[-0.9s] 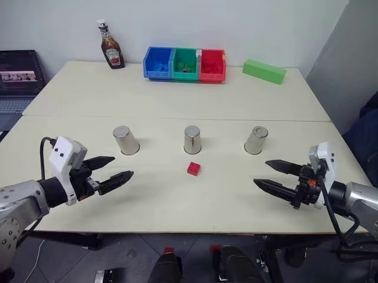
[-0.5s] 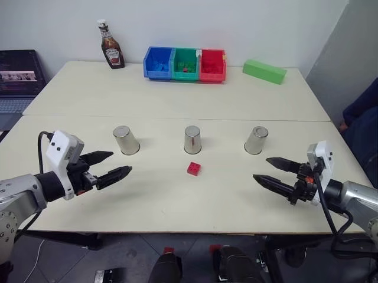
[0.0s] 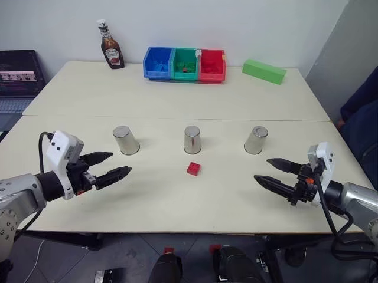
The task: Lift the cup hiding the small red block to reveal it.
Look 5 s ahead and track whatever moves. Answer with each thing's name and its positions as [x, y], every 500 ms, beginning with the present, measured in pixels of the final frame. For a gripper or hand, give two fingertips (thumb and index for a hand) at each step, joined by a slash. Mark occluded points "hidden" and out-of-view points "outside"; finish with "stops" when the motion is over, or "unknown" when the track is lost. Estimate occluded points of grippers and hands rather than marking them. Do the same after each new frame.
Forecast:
steel cup: [193, 140] [193, 140] [193, 140] [191, 161] [186, 141] hidden hidden [261, 145] [261, 145] [261, 145] [266, 135]
steel cup: [256, 140] [256, 140] [256, 140] [256, 140] [256, 140] [199, 141] [196, 139] stops
small red block: [194, 169] [194, 169] [194, 169] hidden hidden hidden hidden hidden hidden hidden [258, 149]
left gripper: [113, 154]/[132, 168] [115, 160]/[132, 175] [115, 159]/[132, 173] [115, 154]/[133, 169] [114, 154]/[132, 169] [115, 154]/[133, 169] [116, 154]/[134, 169] [120, 153]/[138, 168] [160, 146]/[174, 167] [191, 141]/[203, 167] [190, 143]/[202, 170]
right gripper: [266, 160]/[254, 176] [268, 160]/[255, 176] [268, 159]/[255, 174] [268, 159]/[255, 174] [268, 159]/[255, 173] [268, 159]/[254, 175] [269, 160]/[255, 175] [273, 158]/[258, 173] [270, 147]/[252, 158] [267, 137]/[248, 144] [274, 127]/[255, 134]
hand on the left: outside outside [204, 142]/[178, 136] [202, 162]/[180, 166] [197, 144]/[176, 146] [257, 136]/[237, 136] [272, 138]/[246, 135] [289, 126]/[270, 122] outside outside outside
hand on the right: outside outside [275, 131]/[260, 129] [268, 140]/[254, 139] [265, 145]/[253, 148] [208, 149]/[196, 150] [231, 121]/[219, 118] [327, 99]/[311, 83] outside outside outside

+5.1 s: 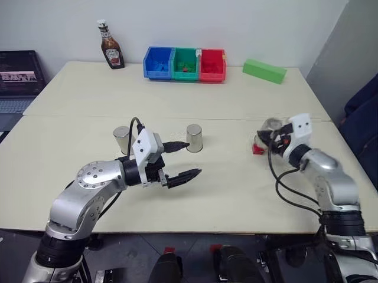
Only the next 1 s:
steel cup: [268, 133] [279, 147] [283, 153]
left gripper: [190, 144]/[201, 170] [194, 149]/[205, 175] [192, 152]/[203, 179]
right gripper: [276, 125]/[257, 131] [286, 139]/[266, 145] [299, 154]/[277, 161]

